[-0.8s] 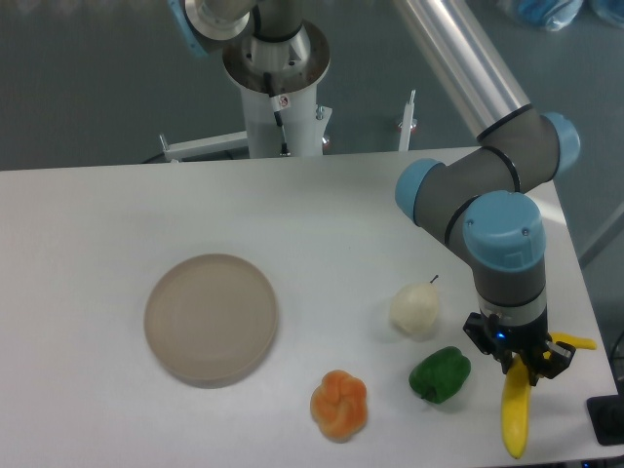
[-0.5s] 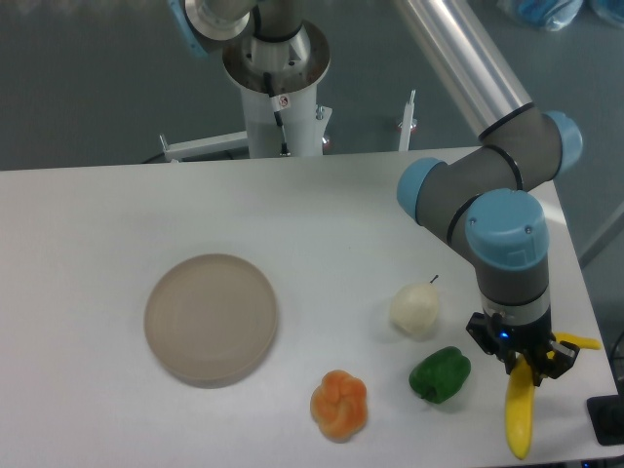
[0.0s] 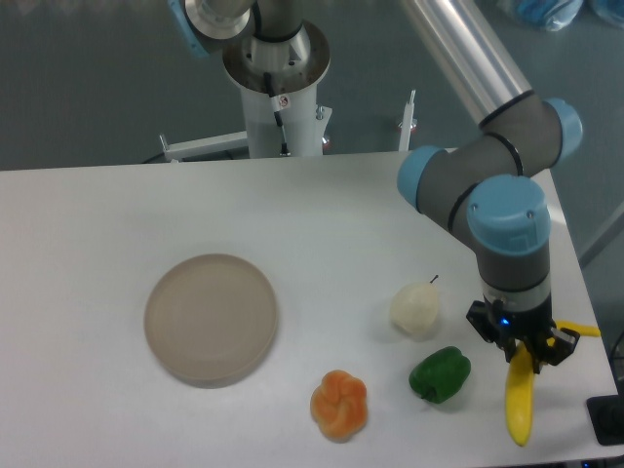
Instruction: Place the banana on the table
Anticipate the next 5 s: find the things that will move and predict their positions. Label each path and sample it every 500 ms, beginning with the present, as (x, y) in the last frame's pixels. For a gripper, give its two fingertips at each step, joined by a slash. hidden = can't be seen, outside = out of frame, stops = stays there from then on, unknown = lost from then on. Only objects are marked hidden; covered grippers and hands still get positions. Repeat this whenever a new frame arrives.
yellow banana: (534, 371) (495, 307) (453, 244) (391, 224) (347, 233) (335, 243) (330, 251) (326, 257) stops
gripper: (538, 369)/(517, 361) (511, 316)/(490, 309) (452, 237)/(436, 229) (383, 216)/(368, 209) (350, 230)/(332, 225) (319, 250)/(301, 244) (323, 254)/(306, 248) (325, 255)/(308, 249) (327, 255)/(309, 249) stops

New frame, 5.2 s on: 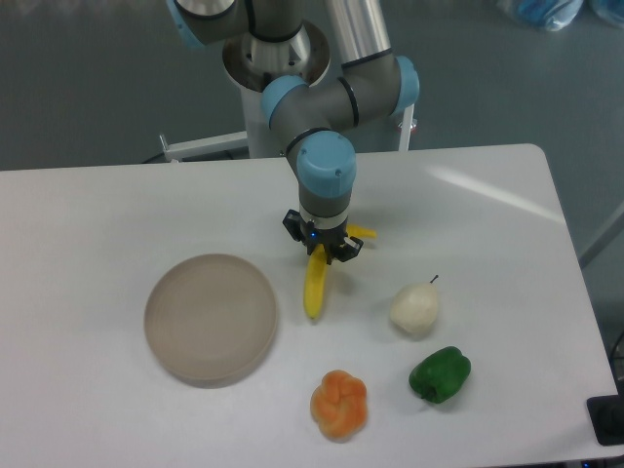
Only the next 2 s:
gripper: (330, 258)/(312, 250) (336, 262)/(309, 249) (383, 273)/(334, 257) (472, 268)/(414, 258) (528, 291)/(467, 273)

